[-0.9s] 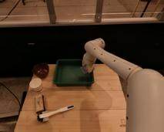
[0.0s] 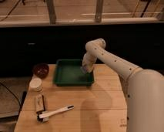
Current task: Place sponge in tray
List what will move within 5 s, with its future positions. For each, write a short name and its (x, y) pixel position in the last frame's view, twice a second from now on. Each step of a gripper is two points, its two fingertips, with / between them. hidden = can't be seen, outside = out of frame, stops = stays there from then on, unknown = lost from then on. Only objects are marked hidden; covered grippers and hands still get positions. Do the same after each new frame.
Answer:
blue sponge: (85, 69) (85, 69) (85, 68) (85, 69) (84, 70) (82, 74) (80, 73) stops
robot's right gripper: (85, 69)/(84, 69) (85, 69)/(84, 68) (85, 69)/(84, 68) (87, 72)/(81, 66) (89, 74)/(78, 63) stops

